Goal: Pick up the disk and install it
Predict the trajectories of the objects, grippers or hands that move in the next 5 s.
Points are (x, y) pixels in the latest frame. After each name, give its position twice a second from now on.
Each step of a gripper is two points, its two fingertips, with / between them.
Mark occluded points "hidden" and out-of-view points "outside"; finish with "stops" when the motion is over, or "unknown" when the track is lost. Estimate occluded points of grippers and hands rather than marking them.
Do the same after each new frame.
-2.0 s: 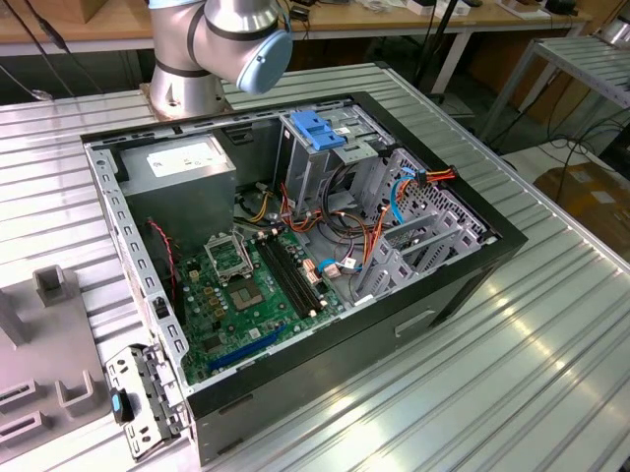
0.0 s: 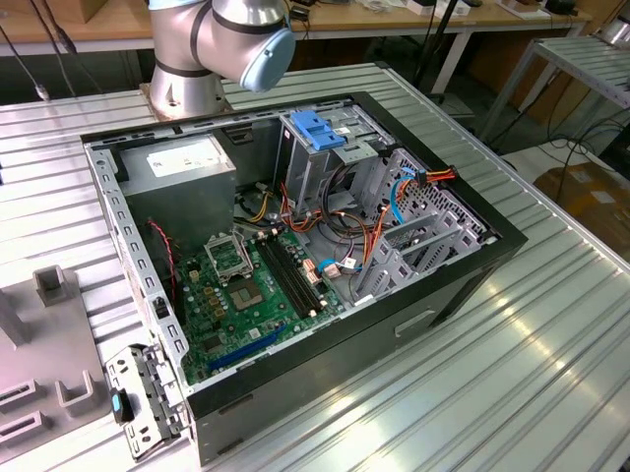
hard disk in blue caddy: hidden (6, 149) (10, 130) (14, 116) (19, 104) (24, 98) (36, 98) (48, 97) (60, 96) (79, 95) (100, 93)
gripper: outside outside outside outside outside outside outside outside (2, 61)/(7, 81) (31, 60)/(37, 79) (55, 59)/(62, 77)

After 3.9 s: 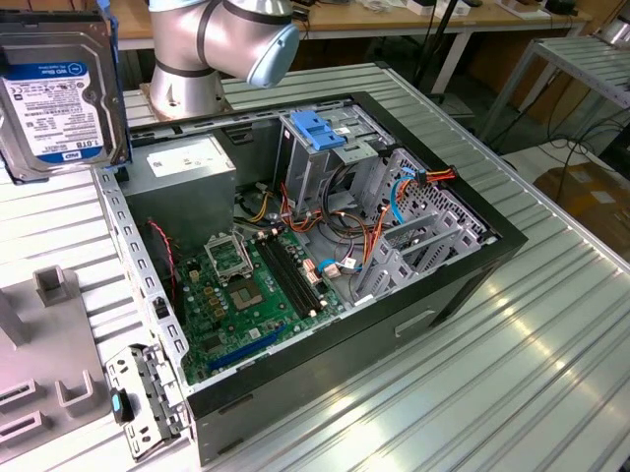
hard disk in blue caddy: (56, 96) (75, 95) (95, 94) (118, 92) (138, 90) (156, 89) (172, 88) (183, 89) (189, 92) (191, 95) (193, 96)
gripper: outside/(3, 81) (26, 61)/(32, 79) (49, 60)/(56, 78) (80, 58)/(88, 75) (100, 57)/(108, 74) (120, 56)/(129, 73) (138, 56)/(148, 71) (150, 56)/(159, 71) (154, 60)/(164, 76) (158, 64)/(168, 80) (158, 64)/(168, 80)

